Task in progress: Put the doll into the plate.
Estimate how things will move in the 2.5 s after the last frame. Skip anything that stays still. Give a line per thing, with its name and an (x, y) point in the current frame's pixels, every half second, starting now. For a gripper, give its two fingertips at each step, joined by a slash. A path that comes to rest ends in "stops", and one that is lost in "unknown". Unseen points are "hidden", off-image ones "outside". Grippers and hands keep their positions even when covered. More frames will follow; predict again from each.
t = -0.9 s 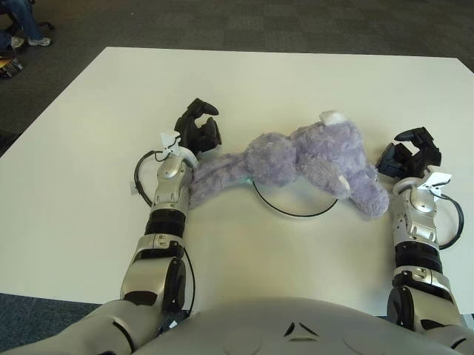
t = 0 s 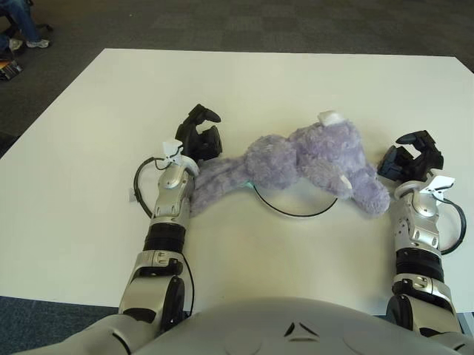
left gripper: (215, 126)/(221, 121) (216, 126)/(221, 121) (213, 125)/(219, 118) (210, 123)/(216, 116) (208, 121)/(213, 114) (207, 120)/(212, 113)

